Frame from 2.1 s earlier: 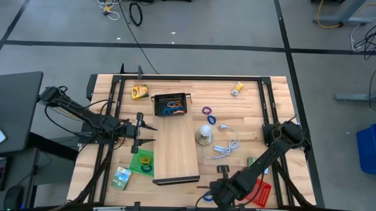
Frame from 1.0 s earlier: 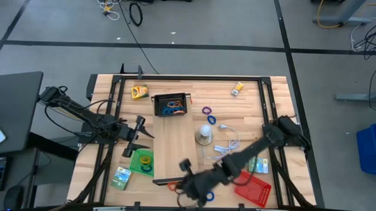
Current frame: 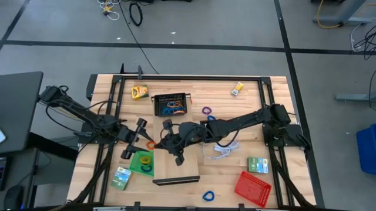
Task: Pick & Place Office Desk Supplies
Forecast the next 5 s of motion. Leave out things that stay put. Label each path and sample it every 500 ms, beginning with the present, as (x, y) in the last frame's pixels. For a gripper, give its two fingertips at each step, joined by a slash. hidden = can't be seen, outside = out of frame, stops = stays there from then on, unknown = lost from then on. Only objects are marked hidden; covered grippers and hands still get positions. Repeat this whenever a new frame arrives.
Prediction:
orange hair tie: (151, 145) (152, 144) (153, 146) (152, 149) (147, 155) (143, 159) stops
robot's left gripper: (154, 142)/(149, 152) (155, 140)/(153, 145) (155, 143)/(155, 144) (155, 146)/(155, 146) (148, 153)/(148, 154) (143, 158)/(142, 159) (145, 160)/(141, 169) (151, 150)/(148, 160) (153, 145)/(151, 156) stops
robot's right gripper: (155, 147)/(155, 147) (155, 147)/(155, 147) (161, 150)/(160, 147) (174, 155)/(171, 144) (192, 161)/(190, 152) (204, 175)/(203, 165) (207, 184)/(206, 174) (209, 192)/(209, 182) (210, 197)/(210, 188) (210, 191)/(210, 187) (216, 196)/(216, 195)

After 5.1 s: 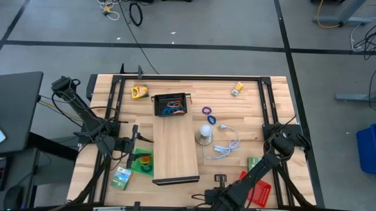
blue hair tie: hidden (203, 202) (192, 183) (173, 151) (168, 137) (166, 136) (163, 136) (159, 140) (155, 144) (144, 152) (139, 157)
robot's left gripper: (154, 142)/(152, 154) (154, 142)/(152, 154) (154, 146)/(151, 158) (160, 141)/(157, 153) (165, 130)/(162, 142) (168, 129)/(167, 140) (168, 134)/(168, 135) (167, 138)/(167, 139) (158, 143)/(158, 144) (145, 151)/(145, 152) (140, 158)/(139, 159)
robot's right gripper: (215, 195)/(215, 195) (212, 196)/(212, 196) (195, 187)/(195, 187) (173, 147)/(173, 147) (171, 132)/(171, 132) (170, 132)/(170, 132) (169, 133)/(169, 133) (167, 145)/(168, 137) (171, 157)/(172, 146) (179, 160)/(181, 150) (185, 163)/(188, 153)

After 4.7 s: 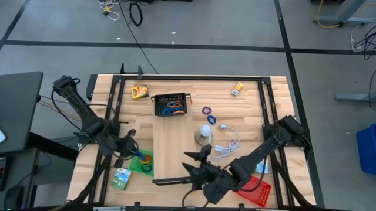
robot's left gripper: (141, 155)/(141, 156) (140, 158)/(140, 159) (143, 158)/(140, 165) (148, 158)/(144, 168) (152, 150)/(148, 159) (154, 148)/(151, 158) (155, 146)/(152, 156) (155, 145)/(153, 154) (156, 141)/(155, 151) stops
robot's right gripper: (182, 162)/(184, 152) (188, 161)/(191, 151) (189, 161)/(192, 151) (177, 186)/(175, 174) (171, 176)/(165, 164) (166, 141)/(161, 129) (199, 115)/(197, 102) (218, 109)/(221, 100) (219, 115)/(221, 108) (214, 118)/(216, 110) (213, 120)/(216, 113)

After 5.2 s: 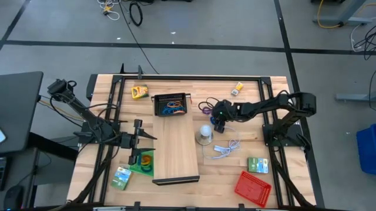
blue hair tie: (214, 120) (216, 118) (219, 109) (211, 111) (204, 116) (189, 113) (186, 111) (186, 110) (185, 113) (184, 116) (183, 120)
robot's left gripper: (157, 139)/(156, 149) (157, 139)/(156, 149) (157, 139)/(156, 149) (162, 132)/(161, 142) (173, 121)/(171, 130) (182, 113)/(181, 121) (182, 108)/(183, 116) (185, 105)/(186, 113) (191, 109)/(191, 113) (191, 114)/(191, 115) (188, 120)/(188, 122)
robot's right gripper: (214, 119)/(216, 114) (217, 114)/(217, 114) (219, 106)/(219, 106) (211, 109)/(211, 109) (205, 112)/(205, 112) (188, 110)/(188, 110) (187, 108)/(187, 108) (187, 107)/(187, 107) (187, 108)/(187, 108) (186, 112)/(186, 110) (185, 122)/(189, 111)

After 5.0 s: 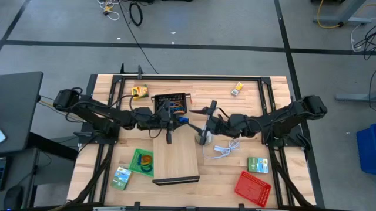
blue hair tie: (183, 120) (163, 134) (143, 150) (141, 159) (144, 166) stops
robot's left gripper: (188, 120)/(188, 122) (169, 134)/(169, 135) (144, 149)/(143, 150) (141, 165)/(141, 166) (144, 163)/(141, 171) (149, 157)/(146, 166) (156, 145)/(152, 157) (172, 118)/(169, 129) (162, 99)/(161, 109) (146, 97)/(147, 106) (145, 98)/(146, 107)
robot's right gripper: (185, 122)/(189, 111) (191, 137)/(193, 126) (194, 145)/(196, 134) (196, 143)/(198, 133) (196, 144)/(199, 133) (197, 142)/(199, 131) (203, 142)/(200, 131) (221, 120)/(222, 110) (221, 118)/(222, 110) (218, 117)/(219, 109) (211, 114)/(212, 106)

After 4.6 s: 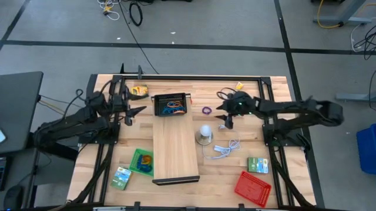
purple hair tie: (207, 110) (207, 110) (206, 110) (205, 109) (204, 109) (204, 110) hidden hidden (201, 105) (193, 118) (187, 131)
robot's left gripper: (146, 97)/(147, 107) (145, 98)/(146, 107) (145, 98)/(146, 107) (146, 98)/(147, 107) (146, 99)/(147, 108) (146, 99)/(147, 108) (146, 99)/(147, 108) (146, 101)/(147, 110) (146, 104)/(145, 114) (148, 114)/(144, 124) (166, 122)/(161, 134)
robot's right gripper: (215, 116)/(216, 109) (211, 114)/(211, 106) (210, 116)/(210, 109) (208, 115)/(208, 108) (207, 117)/(206, 111) (207, 113)/(207, 112) (210, 112)/(210, 112) (212, 105)/(212, 105) (206, 105)/(206, 105) (197, 121)/(197, 121) (191, 134)/(191, 134)

